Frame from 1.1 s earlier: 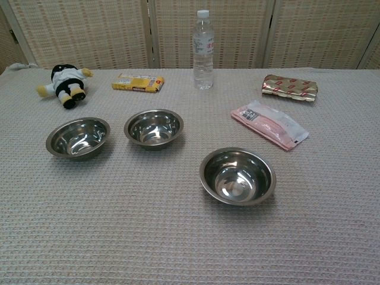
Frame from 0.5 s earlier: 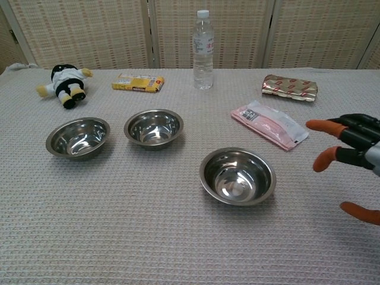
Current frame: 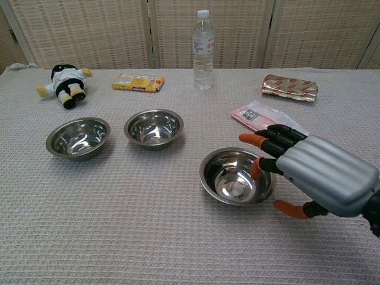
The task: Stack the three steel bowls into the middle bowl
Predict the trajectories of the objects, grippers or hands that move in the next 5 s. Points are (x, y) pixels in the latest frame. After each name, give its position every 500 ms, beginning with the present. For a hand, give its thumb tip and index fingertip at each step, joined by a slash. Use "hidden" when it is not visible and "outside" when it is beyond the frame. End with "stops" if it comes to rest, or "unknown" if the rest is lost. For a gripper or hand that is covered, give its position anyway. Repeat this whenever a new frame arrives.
steel bowl: (237, 177) (232, 173) (200, 120) (161, 109) (153, 128) stops
steel bowl: (78, 139) (78, 139) (78, 139) (78, 139) (78, 139) (78, 139) (78, 139) (78, 139) (76, 140) (85, 112) (121, 105)
right robot hand: (275, 203)/(255, 178) (258, 192)/(255, 188) (222, 136)/(221, 132) (179, 115)/(170, 100) (207, 120)/(184, 74) (284, 115)/(258, 40) outside outside outside outside outside
left robot hand: outside outside outside outside outside outside outside (38, 164)/(62, 134) (56, 158)/(62, 149) (68, 120)/(70, 115) (103, 112)/(105, 107)

